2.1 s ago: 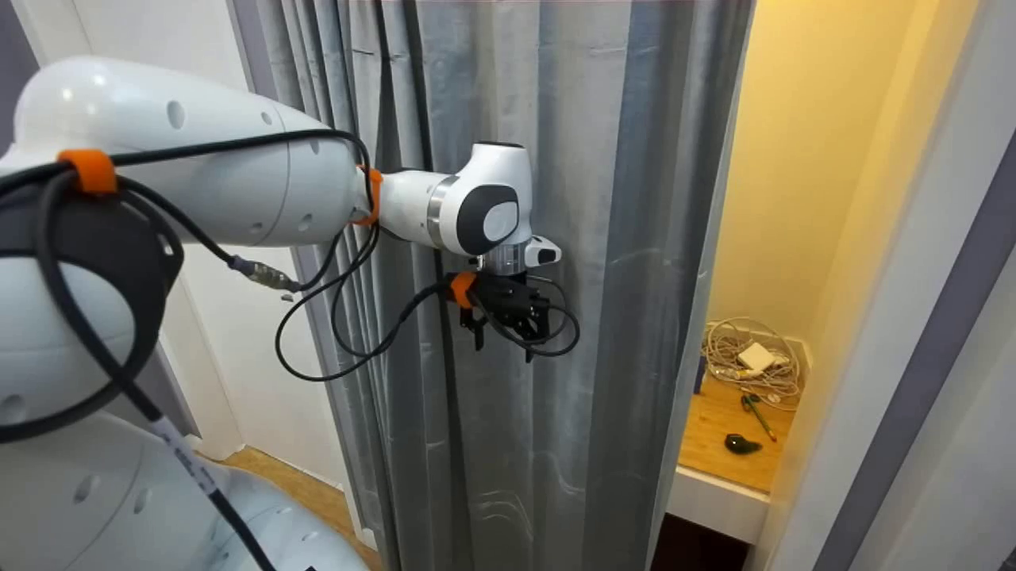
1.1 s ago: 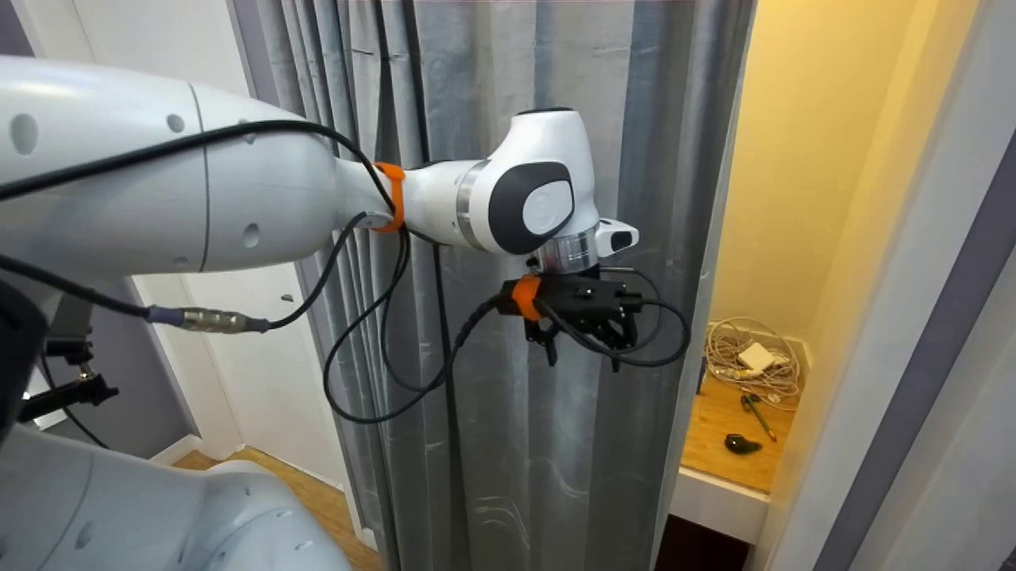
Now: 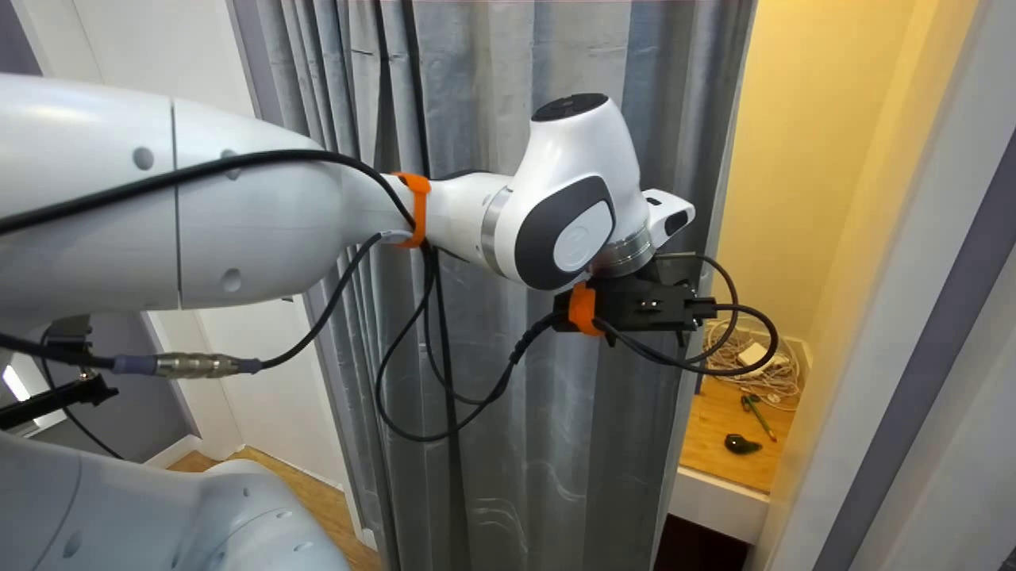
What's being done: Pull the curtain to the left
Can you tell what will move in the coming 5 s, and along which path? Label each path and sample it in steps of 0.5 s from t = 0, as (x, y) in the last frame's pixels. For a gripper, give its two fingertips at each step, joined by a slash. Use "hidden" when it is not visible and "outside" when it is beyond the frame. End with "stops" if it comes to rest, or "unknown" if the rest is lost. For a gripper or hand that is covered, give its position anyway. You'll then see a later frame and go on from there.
grey curtain: (514, 266) (514, 266) (514, 266) (514, 266) (514, 266) (512, 265) (500, 263) (478, 263) (460, 264) (450, 265) (413, 270)
gripper: (681, 340)/(618, 341) (705, 325)/(640, 327) (732, 303)/(665, 301) (741, 277)/(690, 273) (732, 260)/(716, 259) (704, 245)/(703, 245) (667, 233)/(665, 233) (608, 217)/(607, 218) (573, 215)/(572, 216) (556, 212)/(555, 212) (474, 180)/(472, 180)

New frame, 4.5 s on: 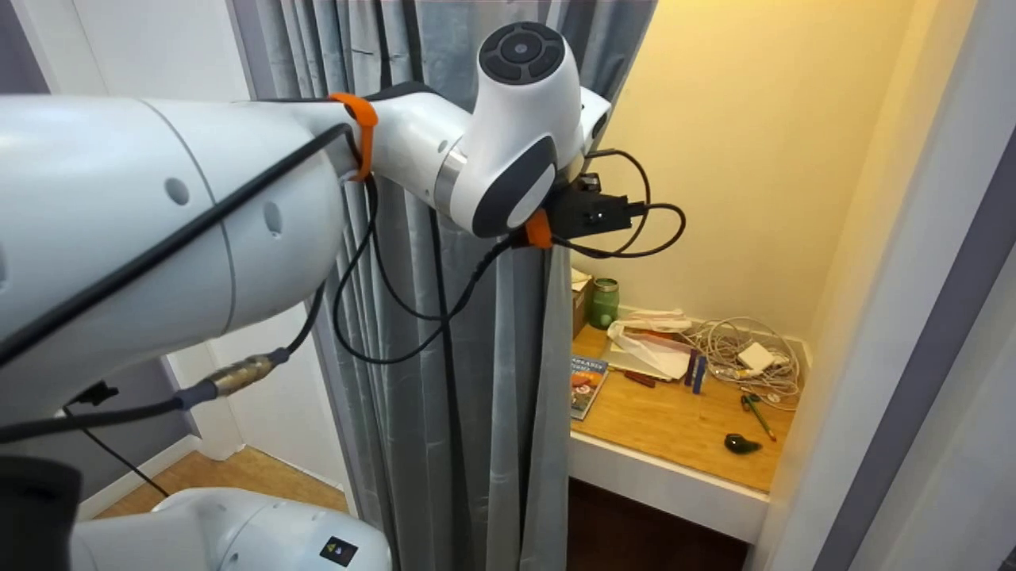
grey curtain: (452, 265) (415, 270) (395, 274) (384, 277) (377, 280) (374, 282) (362, 282) (342, 282) (328, 282) (322, 282) (319, 282)
gripper: (561, 214)/(560, 214) (477, 181)/(476, 181) (435, 175)/(434, 175) (406, 169)/(405, 170) (385, 165)/(384, 165) (386, 164)/(385, 165) (350, 161)/(349, 162) (322, 157)/(321, 158) (297, 149)/(298, 150) (288, 147)/(288, 148) (288, 147)/(288, 148)

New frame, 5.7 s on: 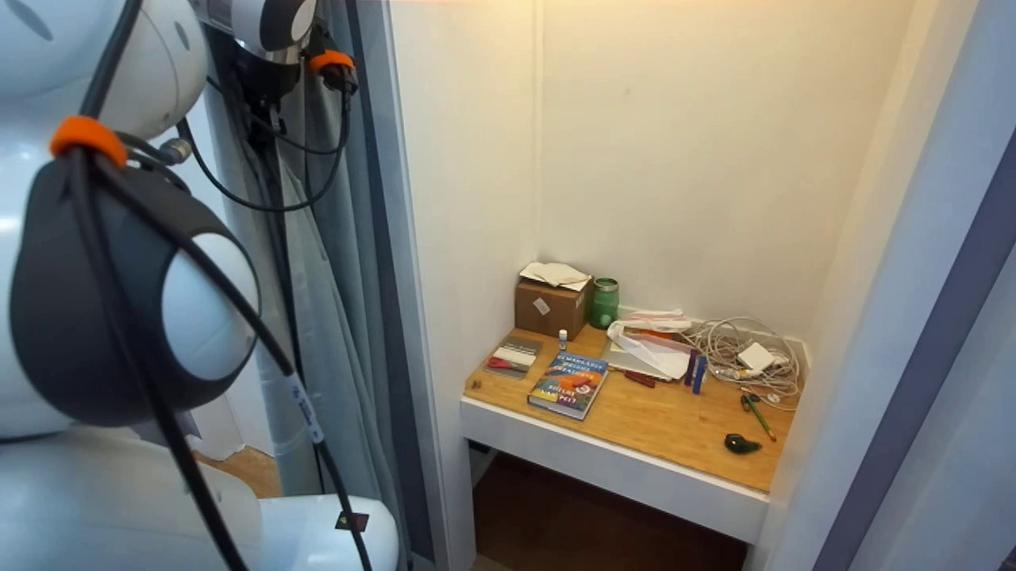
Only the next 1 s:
grey curtain: (314, 282) (329, 281) (344, 279)
gripper: (260, 144)/(260, 145) (275, 154)/(280, 169) (311, 161)/(322, 190)

